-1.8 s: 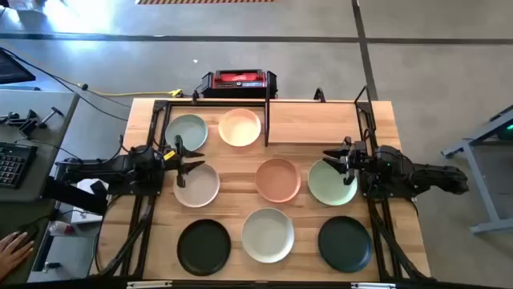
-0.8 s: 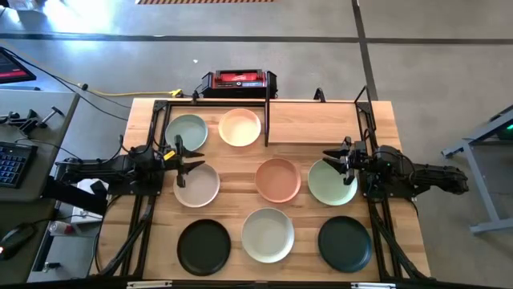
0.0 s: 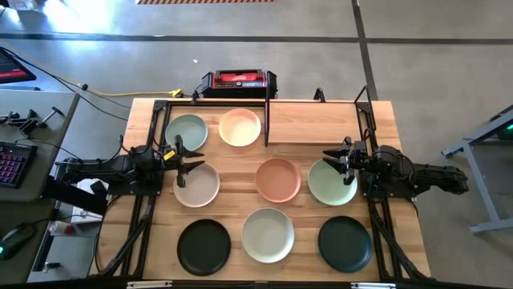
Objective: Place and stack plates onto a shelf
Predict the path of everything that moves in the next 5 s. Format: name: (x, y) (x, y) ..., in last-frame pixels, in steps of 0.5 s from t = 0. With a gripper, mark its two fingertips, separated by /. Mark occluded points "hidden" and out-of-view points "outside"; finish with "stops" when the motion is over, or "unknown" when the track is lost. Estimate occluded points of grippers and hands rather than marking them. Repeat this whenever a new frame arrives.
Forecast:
robot's left gripper: (204, 156)/(205, 162) (204, 155)/(205, 160) (202, 147)/(203, 151) (201, 144)/(201, 147) (195, 135)/(195, 137) (176, 114)/(176, 116) (193, 123)/(194, 125) (197, 133)/(199, 135) stops
robot's right gripper: (323, 159)/(323, 153) (323, 159)/(323, 153) (323, 158)/(323, 152) (323, 155)/(323, 150) (333, 147)/(332, 141) (340, 136)/(340, 130) (326, 152)/(329, 149) (314, 175)/(318, 172) (311, 193)/(317, 190) (313, 200)/(319, 196) (313, 200)/(319, 196)

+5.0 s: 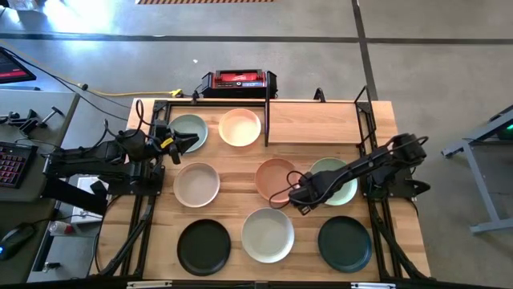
light green plate: (333, 181) (333, 181) (335, 184) (329, 174) (329, 153) (331, 133) (334, 128) (337, 125) stops
robot's left gripper: (198, 136)/(200, 138) (198, 135)/(200, 138) (198, 137)/(200, 139) (198, 137)/(200, 139) (197, 134)/(199, 136) (196, 133)/(198, 135) (196, 133)/(198, 135) (196, 132)/(198, 134) (196, 132)/(198, 134) (196, 132)/(198, 134) (204, 161)/(204, 164)
robot's right gripper: (313, 200)/(319, 196) (317, 199)/(317, 198) (318, 200)/(318, 200) (315, 188)/(316, 188) (316, 165)/(316, 165) (319, 152)/(319, 152) (322, 145)/(322, 145) (324, 142)/(324, 142) (325, 140)/(326, 138) (321, 136)/(323, 133) (296, 147)/(299, 144)

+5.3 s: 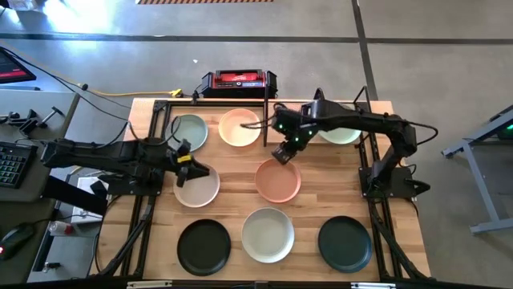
black plate: (204, 247) (204, 247) (204, 247) (204, 247) (204, 247) (204, 247) (204, 247) (208, 236) (216, 218) (224, 199) (233, 177)
robot's left gripper: (209, 172)/(209, 174) (214, 186)/(214, 189) (222, 194)/(222, 197) (218, 211)/(216, 217) (216, 219)/(214, 224) (215, 219)/(213, 224) (214, 219)/(212, 224) (212, 223)/(212, 224) (210, 213)/(210, 213) (215, 182)/(215, 182) (218, 155)/(218, 155)
robot's right gripper: (285, 155)/(288, 152) (283, 174)/(287, 171) (285, 183)/(289, 180) (285, 184)/(288, 180) (285, 184)/(288, 180) (285, 184)/(288, 180) (285, 184)/(288, 180) (285, 184)/(288, 180) (285, 185)/(288, 181) (276, 180)/(281, 174) (267, 162)/(272, 155)

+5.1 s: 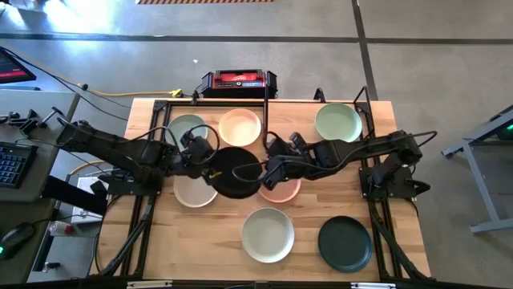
black plate: (235, 173) (238, 166) (239, 166) (242, 170) (251, 170) (265, 168) (281, 158) (299, 128) (312, 114) (317, 117) (322, 117)
robot's left gripper: (219, 152)/(219, 152) (221, 146)/(221, 146) (222, 145)/(222, 146) (224, 151)/(225, 153) (226, 150)/(229, 156) (216, 143)/(219, 149) (213, 140)/(216, 146) (207, 124)/(211, 130) (204, 115)/(208, 121) stops
robot's right gripper: (264, 159)/(269, 152) (260, 158)/(265, 152) (262, 154)/(263, 154) (262, 155)/(262, 155) (264, 157)/(264, 157) (278, 159)/(278, 159) (298, 143)/(298, 143) (322, 107)/(322, 107) (336, 112)/(336, 112) (338, 124)/(338, 124) (338, 130)/(338, 130)

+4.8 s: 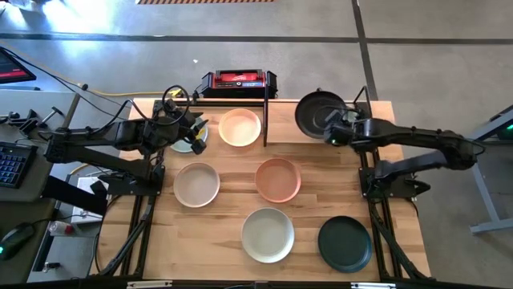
black plate: (321, 116) (324, 120) (333, 115) (336, 118) (324, 117) (332, 117) (340, 115) (339, 117) (337, 120) stops
robot's left gripper: (203, 113)/(208, 119) (203, 113)/(208, 119) (203, 113)/(208, 119) (203, 113)/(208, 119) (211, 114)/(214, 120) (222, 111)/(225, 117) stops
robot's right gripper: (340, 128)/(340, 128) (341, 131)/(341, 131) (350, 127)/(350, 127) (352, 129)/(352, 129) (337, 126)/(337, 126) (353, 128)/(353, 128) (357, 125)/(357, 125) (355, 126)/(355, 126) (355, 129)/(355, 129) (354, 127)/(357, 130) (326, 142)/(330, 143)

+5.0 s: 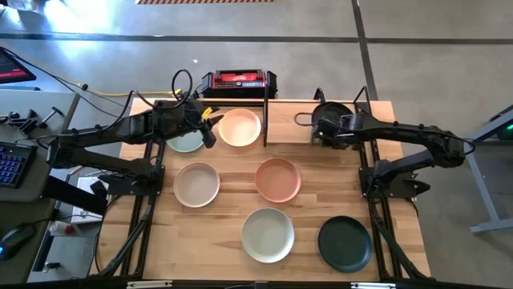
dark teal plate: (345, 244) (345, 244) (345, 244) (345, 244) (345, 244) (345, 244) (345, 244) (342, 245) (334, 245) (314, 227) (301, 201)
robot's left gripper: (220, 109)/(223, 115) (216, 123)/(218, 128) (216, 141)/(217, 146) (216, 146)/(217, 152) (215, 141)/(217, 146) (214, 137)/(217, 142) (218, 140)/(221, 144) stops
robot's right gripper: (326, 142)/(330, 143) (316, 180)/(319, 178) (324, 210)/(326, 206) (325, 230)/(325, 225) (322, 226)/(320, 221) (322, 228)/(320, 223) (324, 231)/(321, 226) (325, 229)/(322, 225) (325, 223)/(325, 223) (318, 204)/(318, 204) (320, 184)/(320, 184)

